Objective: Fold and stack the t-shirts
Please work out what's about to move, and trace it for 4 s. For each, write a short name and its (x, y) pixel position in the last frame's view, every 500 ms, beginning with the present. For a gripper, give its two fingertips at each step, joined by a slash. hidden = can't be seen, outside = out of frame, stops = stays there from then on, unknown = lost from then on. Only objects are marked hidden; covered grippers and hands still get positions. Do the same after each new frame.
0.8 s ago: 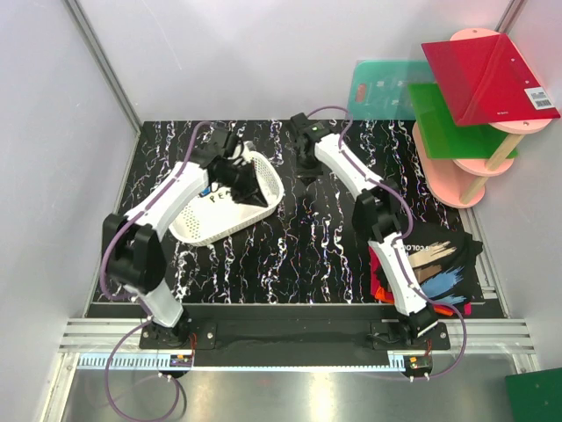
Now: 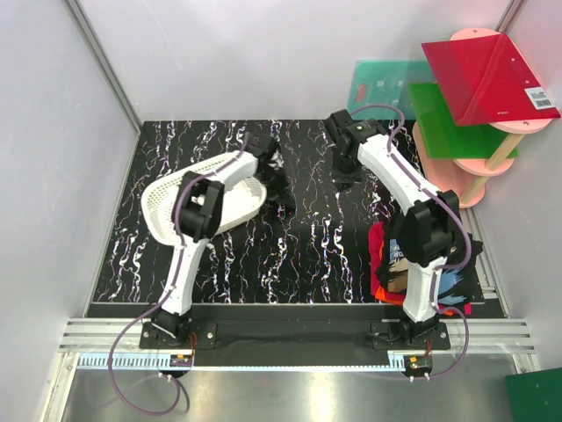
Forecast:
white perforated plastic basket: (203, 197) (152, 205) (149, 205) (149, 203) (147, 201) (134, 188) (131, 184) stops
robot's left gripper: (295, 205)/(295, 205) (240, 190)/(240, 190) (235, 169)/(235, 169) (230, 212)/(230, 212) (213, 218)/(213, 218) (194, 188)/(194, 188) (149, 172)/(172, 155) (199, 186)/(224, 176) (213, 204)/(237, 196)
robot's right gripper: (341, 189)/(341, 189) (327, 216)/(327, 216) (325, 230)/(325, 230) (325, 231)/(325, 231) (325, 233)/(325, 233) (327, 234)/(327, 234) (328, 236)/(328, 236) (327, 241)/(327, 241) (323, 250)/(339, 253)

